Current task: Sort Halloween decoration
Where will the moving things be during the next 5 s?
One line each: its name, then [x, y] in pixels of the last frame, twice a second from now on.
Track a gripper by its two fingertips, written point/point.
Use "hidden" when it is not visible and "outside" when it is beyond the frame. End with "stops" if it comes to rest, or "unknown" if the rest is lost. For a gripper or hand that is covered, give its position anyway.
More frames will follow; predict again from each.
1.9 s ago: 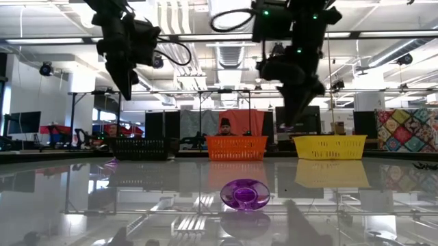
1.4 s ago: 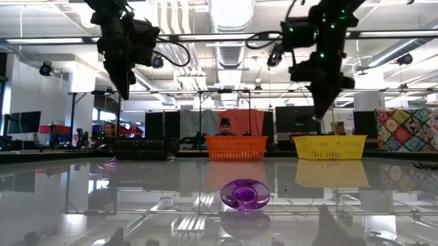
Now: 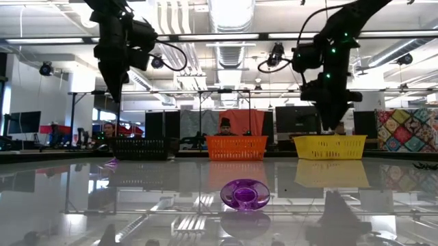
small white decoration: hidden hidden hidden hidden hidden hidden hidden hidden hidden [91, 133] [181, 113]
robot's left gripper: [116, 102]/[115, 100] [96, 112]/[94, 108] [48, 122]/[39, 118] [16, 108]/[6, 100] [36, 114]/[9, 104] outside outside outside outside [92, 137]/[92, 137] [179, 113]/[179, 113]
robot's right gripper: [328, 131]/[333, 130] [306, 107]/[312, 107] [311, 98]/[318, 98] [308, 84]/[316, 86] [319, 73]/[328, 75] [324, 64]/[334, 67] [330, 59]/[340, 62] [330, 59]/[340, 63] [329, 60]/[339, 63] [331, 67]/[341, 69] [331, 74]/[340, 75]

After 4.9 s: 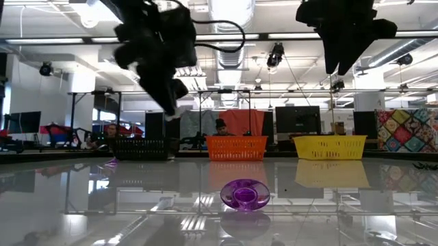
small white decoration: [174, 113] [207, 112] [222, 129] hidden hidden hidden hidden hidden hidden hidden hidden
robot's left gripper: [171, 116]/[171, 116] [205, 115]/[205, 115] [218, 130]/[218, 129] [218, 134]/[218, 131] [201, 123]/[200, 118] [169, 99]/[167, 93] [134, 84]/[131, 78] [112, 81]/[108, 74] [109, 77]/[106, 71] stops
robot's right gripper: [331, 73]/[340, 75] [327, 79]/[336, 79] [326, 86]/[335, 85] [326, 87]/[335, 86] [329, 90]/[338, 88] [315, 102]/[322, 105] [272, 80]/[281, 91] [226, 72]/[235, 90] [217, 102]/[226, 126] [238, 161]/[246, 174] [252, 173]/[259, 181]

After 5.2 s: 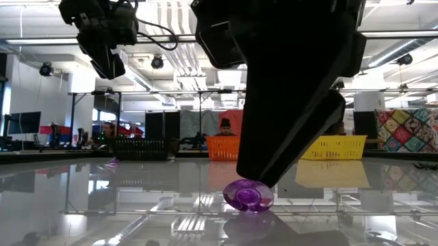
purple translucent goblet: [248, 195] [249, 197] [250, 196] [249, 191] [262, 142] [285, 77] [307, 68] [328, 87] [334, 112] [326, 126] [320, 124]
robot's left gripper: [110, 77]/[106, 71] [111, 77]/[107, 71] [111, 77]/[108, 71] [113, 82]/[110, 76] [114, 83]/[110, 77] [114, 83]/[110, 77] [113, 89]/[109, 83] [112, 90]/[110, 85] [111, 90]/[110, 85] [106, 99]/[106, 95] [106, 101]/[106, 98]
robot's right gripper: [252, 173]/[261, 182] [249, 161]/[262, 177] [260, 195]/[269, 204] [267, 202]/[267, 202] [263, 145]/[263, 145] [292, 80]/[292, 80] [308, 71]/[308, 71] [332, 90]/[332, 90] [336, 116]/[336, 116] [329, 130]/[329, 130] [320, 125]/[322, 126]

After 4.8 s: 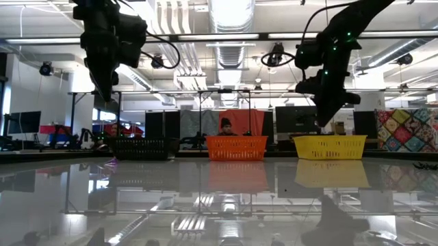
black toy spider: [426, 165] [426, 165] [426, 165] [426, 165] [426, 165] [427, 165] [422, 162] [377, 147] [332, 131] [278, 128] [224, 124]
robot's right gripper: [322, 127]/[322, 127] [319, 125]/[324, 126] [315, 123]/[320, 125] [328, 118]/[334, 120] [369, 125]/[376, 125] outside outside outside [336, 131]/[336, 131] [252, 118]/[252, 118] [209, 116]/[209, 116]

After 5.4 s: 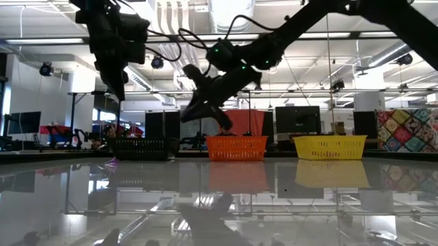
black toy spider: [181, 121] [165, 120] hidden hidden hidden hidden hidden hidden hidden hidden hidden
robot's left gripper: [121, 100]/[121, 97] [121, 100]/[121, 97] [121, 100]/[121, 97] [119, 103]/[119, 100] [114, 108]/[114, 104] [117, 111]/[121, 104] [92, 140]/[98, 135] [93, 149]/[99, 143] [106, 150]/[114, 144] [106, 166]/[114, 162] [107, 168]/[111, 167]
robot's right gripper: [183, 119]/[183, 119] [167, 118]/[168, 119] [164, 118]/[166, 121] [169, 110]/[173, 115] [197, 102]/[201, 107] [222, 99]/[226, 103] [237, 96]/[243, 100] [233, 86]/[240, 91] stops

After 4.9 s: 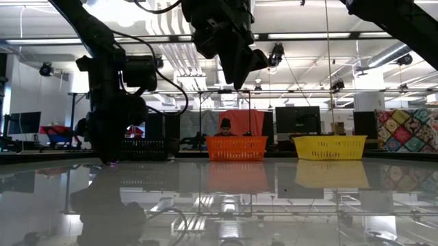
small purple decoration: [112, 161] [112, 161] [136, 140] [159, 119] [186, 100] [217, 90] [244, 88] [267, 93] [287, 102] [297, 96] [306, 107]
robot's left gripper: [106, 168]/[112, 166] [109, 167]/[110, 167] [135, 137]/[135, 136] [155, 118]/[155, 118] [180, 95]/[180, 95] [210, 86]/[210, 86] [240, 86]/[240, 86] [263, 92]/[263, 92] [283, 99]/[283, 99] [294, 94]/[294, 94] [302, 102]/[302, 102]
robot's right gripper: [232, 83]/[238, 88] [233, 83]/[239, 88] [235, 66]/[241, 71] [246, 24]/[253, 28] [251, 16]/[258, 20] [256, 22]/[263, 23] [265, 16]/[271, 18] [272, 18]/[278, 18] [280, 23]/[286, 22] stops

